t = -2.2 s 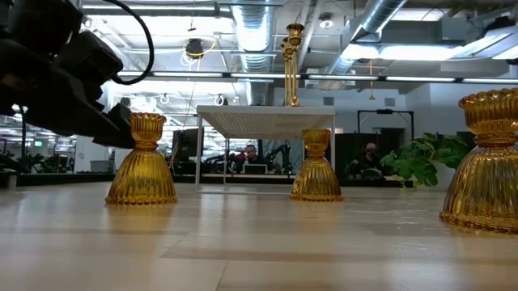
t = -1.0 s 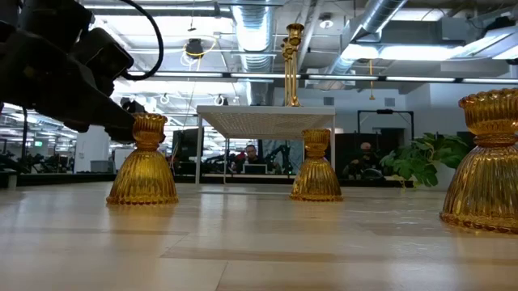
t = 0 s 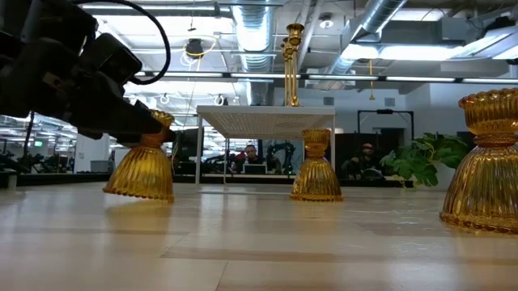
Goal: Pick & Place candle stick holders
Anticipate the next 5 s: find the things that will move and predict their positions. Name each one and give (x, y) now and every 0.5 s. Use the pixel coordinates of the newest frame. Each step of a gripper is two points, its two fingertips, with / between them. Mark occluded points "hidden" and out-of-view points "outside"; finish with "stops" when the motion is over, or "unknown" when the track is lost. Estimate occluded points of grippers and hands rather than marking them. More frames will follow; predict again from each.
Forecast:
amber glass candle holder: (146, 158) (178, 70) (214, 12) (224, 40) (235, 68) (245, 96) hidden hidden hidden hidden (249, 114)
robot's left gripper: (178, 106)/(166, 97) (189, 46)/(178, 29) outside (225, 13)/(232, 8) (244, 45)/(250, 41) (252, 72)/(257, 69) (254, 80)/(258, 78) (255, 85)/(259, 83) (254, 86)/(261, 82) (243, 63)/(251, 60) outside

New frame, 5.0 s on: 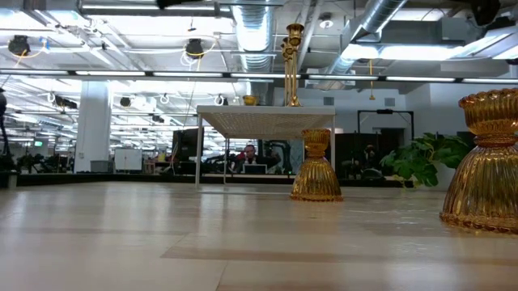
amber glass candle holder: (249, 114) (249, 114) (249, 114) (249, 114) (251, 113) (254, 113) (256, 113) (260, 114) (261, 114) (261, 114) hidden
white metal shelf riser: (266, 148) (266, 148) (266, 148) (266, 148) (278, 148) stops
tall brass candlestick: (295, 67) (295, 67) (295, 67) (295, 67) (304, 67) stops
tall brass candlestick: (290, 76) (290, 76) (290, 76) (290, 76) (295, 75) (299, 76) stops
robot's left gripper: outside outside (195, 75)/(182, 49) (227, 115)/(221, 98) (262, 121)/(261, 103) (253, 109)/(261, 95) (248, 117)/(260, 110) (243, 98)/(250, 82) (237, 89)/(243, 64) (258, 111)/(271, 91) (278, 105)/(303, 86)

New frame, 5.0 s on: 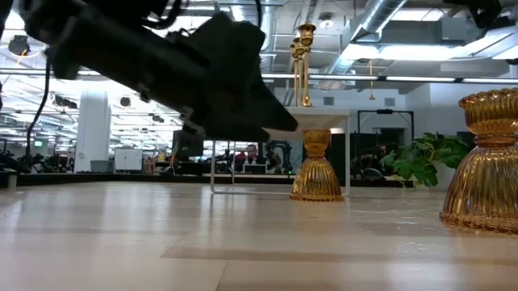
amber glass candle holder: (316, 166) (316, 166) (316, 166) (316, 166) (316, 166) (316, 166) (314, 166) (320, 152) (274, 25) (248, 11) (265, 65)
robot's left gripper: (278, 105)/(303, 86) (287, 106)/(320, 93) (283, 96)/(318, 84) (299, 106)/(338, 96) (305, 113)/(344, 104) (305, 117)/(342, 109) (313, 119)/(339, 112) (326, 114)/(343, 107) outside outside (266, 34)/(276, 30)

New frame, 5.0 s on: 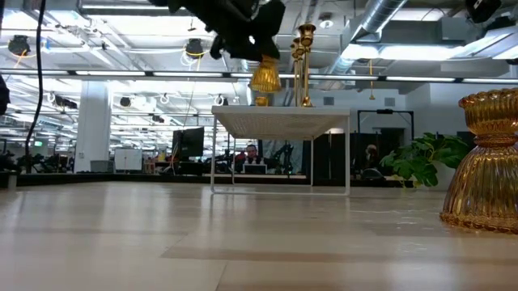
amber glass candle holder: (266, 69) (262, 79) (257, 89) (255, 95) (257, 98) (257, 98) (258, 99) (261, 103) stops
robot's left gripper: (268, 36)/(277, 32) (263, 61)/(271, 57) (252, 57)/(259, 52) (258, 67)/(266, 62) (260, 70)/(267, 66) (260, 70)/(267, 66) (262, 71)/(269, 67) (267, 76)/(274, 72) (263, 77)/(278, 70) (243, 39)/(256, 28) outside

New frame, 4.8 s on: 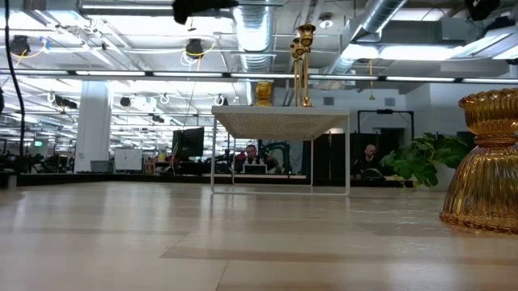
amber glass candle holder: (494, 162) (494, 162) (494, 162) (494, 162) (494, 162) (494, 162) (494, 162) (494, 162) (492, 155) (469, 103) (338, 4)
robot's left gripper: outside outside (357, 61)/(384, 7) (424, 63)/(469, 11) (446, 68)/(491, 12) (444, 66)/(487, 11) (473, 71)/outside (510, 64)/outside outside (496, 8)/outside outside

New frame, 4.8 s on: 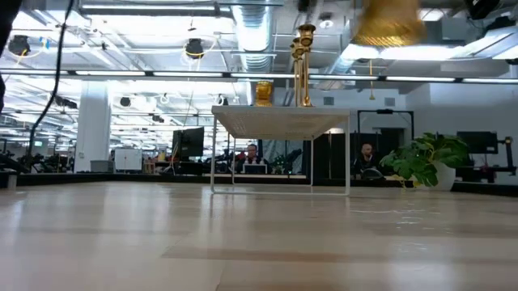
amber glass candle holder: (390, 5) (259, 2) (254, 71) (256, 81) (259, 85) (261, 85) (264, 87) stops
robot's left gripper: outside outside (259, 33)/(269, 28) (263, 45)/(272, 41) (265, 51)/(273, 47) (268, 51)/(277, 47) (269, 51)/(280, 46) (263, 47)/(280, 40) (261, 47)/(276, 43) (257, 24)/(274, 15) outside

